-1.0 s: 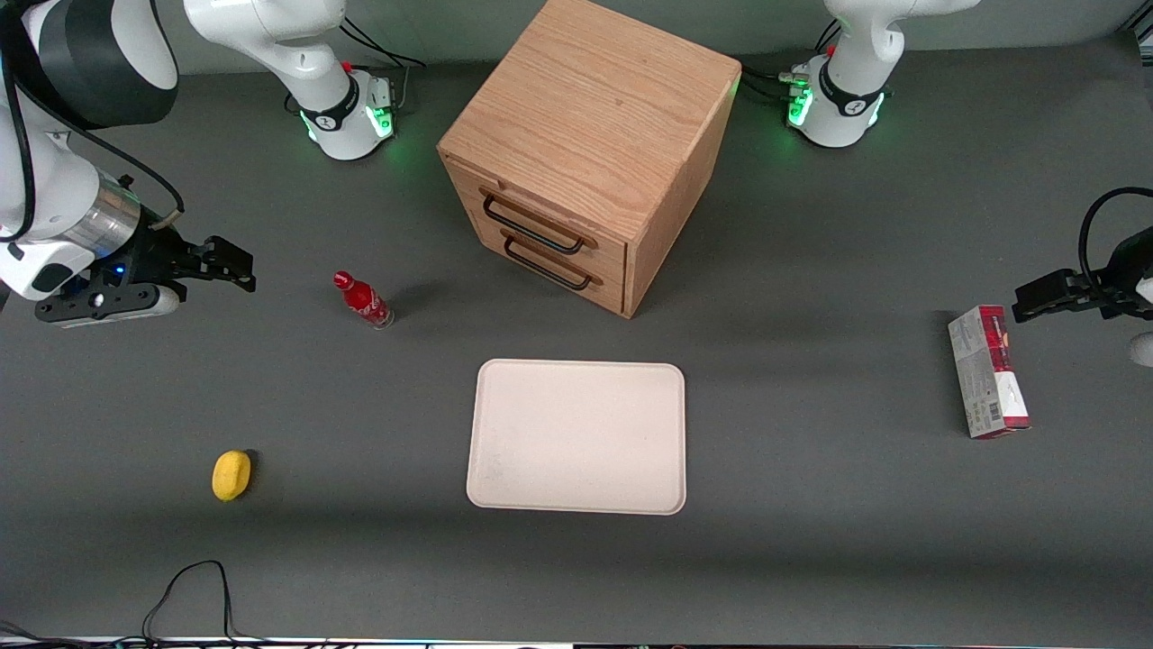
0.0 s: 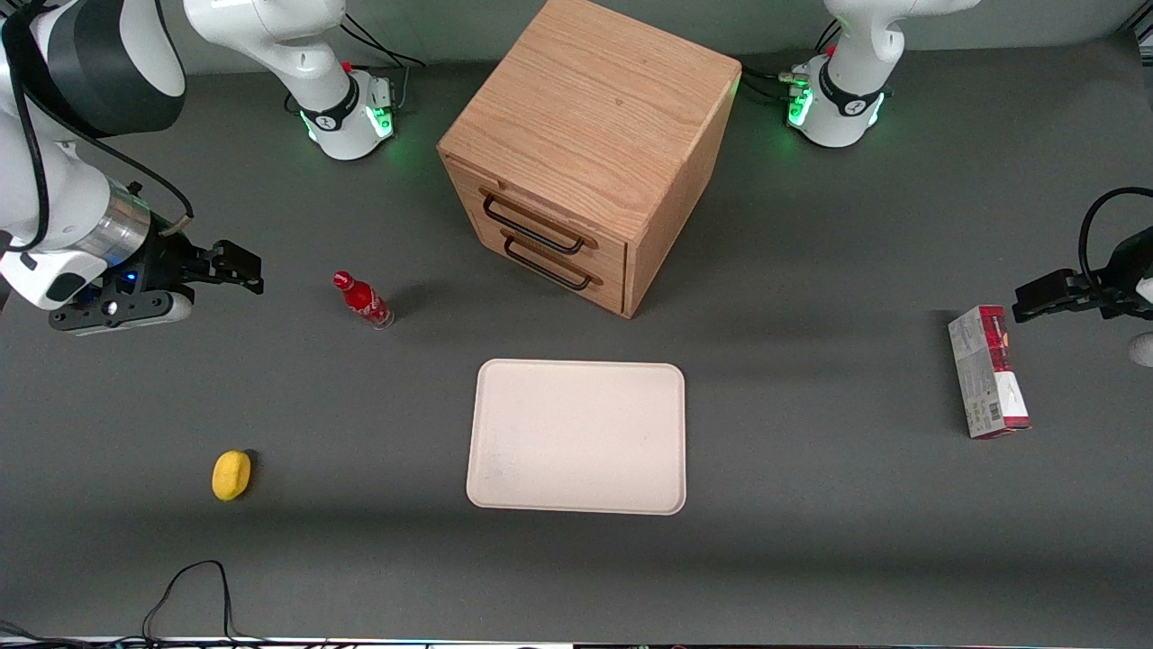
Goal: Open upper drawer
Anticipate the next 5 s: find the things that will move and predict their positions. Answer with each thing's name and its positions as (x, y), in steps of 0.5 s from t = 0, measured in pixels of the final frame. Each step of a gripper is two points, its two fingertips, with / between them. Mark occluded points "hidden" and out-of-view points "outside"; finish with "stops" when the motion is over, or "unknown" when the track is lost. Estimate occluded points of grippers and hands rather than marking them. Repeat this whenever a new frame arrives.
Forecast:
wooden upper drawer with black handle: (575, 164) (575, 164) (575, 164) (575, 164) (575, 164) (573, 167) (568, 175) (562, 182) (550, 202) (539, 219) (528, 235)
gripper: (196, 298)/(260, 288) (295, 301)/(357, 280) (407, 298)/(457, 260) (465, 288)/(502, 242) (506, 267)/(533, 217) (505, 272)/(532, 223) (501, 276)/(528, 228) (487, 290)/(516, 244) (468, 316)/(500, 271) (458, 335)/(492, 291) (437, 352)/(473, 310)

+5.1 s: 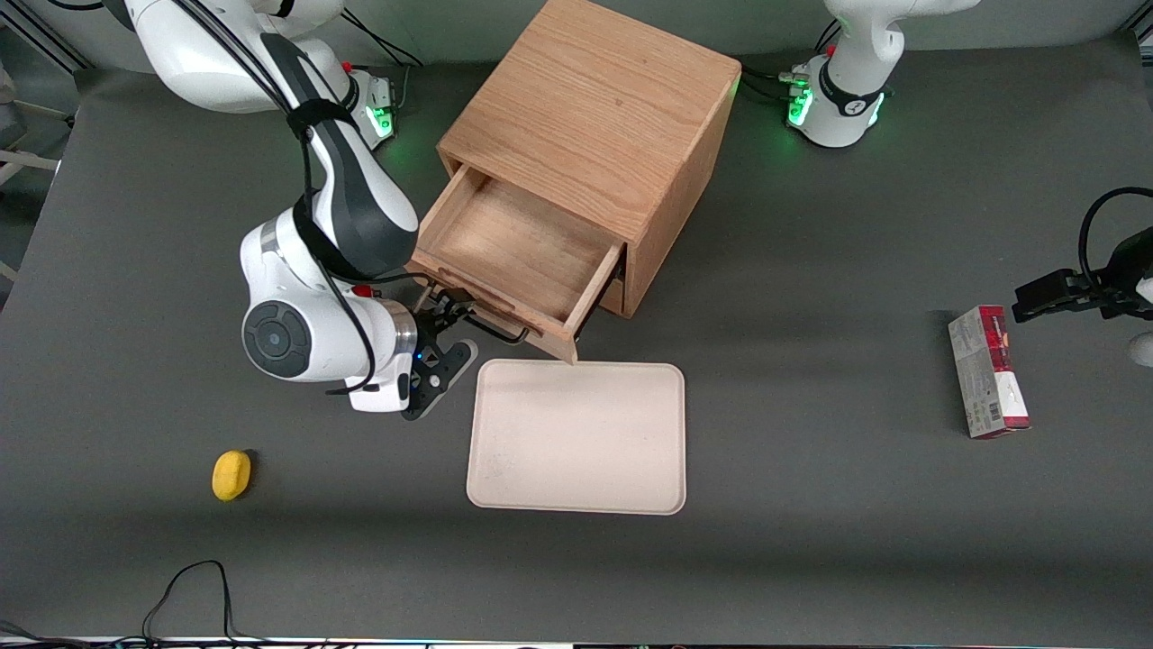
wooden upper drawer with black handle: (526, 238) (516, 253) (508, 266) (502, 276) (498, 282) (493, 288) stops
gripper: (434, 355)/(470, 313) (432, 372)/(469, 330) (421, 392)/(459, 350) (412, 406)/(451, 364) (412, 416)/(452, 374) (405, 425)/(446, 384) (402, 427)/(443, 387) (385, 440)/(429, 398) (314, 406)/(366, 363) (232, 319)/(294, 302) (182, 293)/(244, 281)

